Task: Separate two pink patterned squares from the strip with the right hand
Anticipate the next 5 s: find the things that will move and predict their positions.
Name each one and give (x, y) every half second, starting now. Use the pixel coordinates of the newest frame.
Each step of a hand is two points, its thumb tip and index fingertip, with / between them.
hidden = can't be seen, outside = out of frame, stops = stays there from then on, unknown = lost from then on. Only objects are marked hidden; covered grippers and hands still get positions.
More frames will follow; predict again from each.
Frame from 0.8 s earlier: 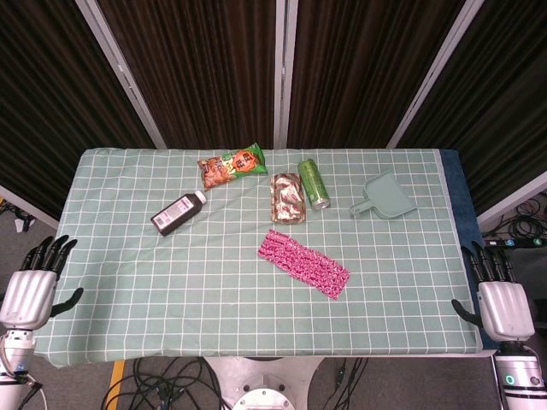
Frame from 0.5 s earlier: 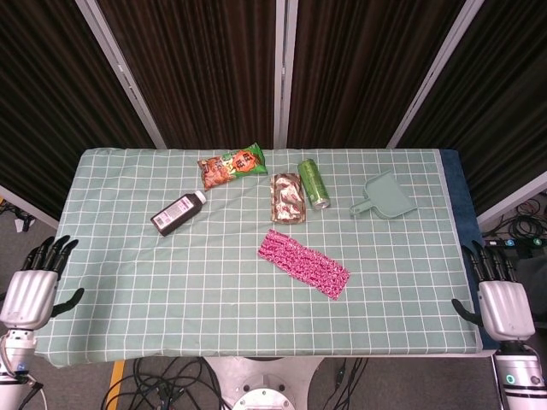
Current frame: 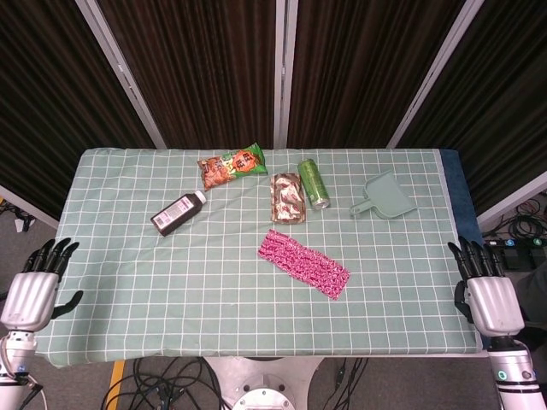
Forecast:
pink patterned card: (334, 282) (334, 282) (334, 282) (334, 282) (334, 282) (334, 282) (338, 279) (350, 274) (365, 269) (378, 265) (382, 265)
left robot hand: (81, 292)/(78, 243) (80, 294)/(76, 246) (78, 296)/(75, 248) (71, 295)/(66, 247) (67, 294)/(61, 246) stops
right robot hand: (456, 303)/(449, 243) (426, 313)/(408, 258) (399, 326)/(369, 274) (376, 326)/(346, 281) (367, 323)/(337, 282) (365, 321)/(336, 282) (368, 319)/(339, 279) (378, 315)/(351, 274) (391, 310)/(366, 270) (400, 305)/(377, 266) (389, 304)/(365, 265)

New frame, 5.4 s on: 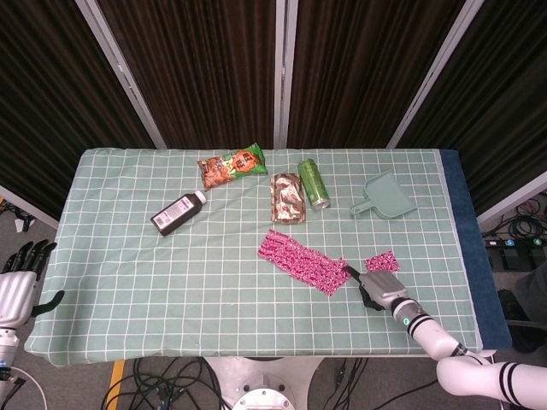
pink patterned card: (338, 275) (334, 279) (329, 286) (327, 289) (327, 289) (323, 295) (315, 304) (305, 313) (299, 315) stops
left robot hand: (62, 292)/(56, 244) (62, 292)/(55, 245) (61, 292)/(53, 244) (59, 292)/(51, 244) (58, 291)/(50, 243) (58, 291)/(49, 243) (55, 291)/(46, 243) (49, 290)/(38, 242) (44, 289)/(32, 241) (46, 289)/(34, 240) (53, 290)/(42, 242)
right robot hand: (371, 306)/(344, 267) (368, 310)/(340, 273) (364, 321)/(334, 284) (362, 325)/(332, 287) (363, 322)/(333, 284) (359, 327)/(328, 289) (353, 335)/(320, 299) (344, 344)/(309, 308) (343, 336)/(309, 300) (368, 310)/(343, 269) (430, 281)/(430, 231)

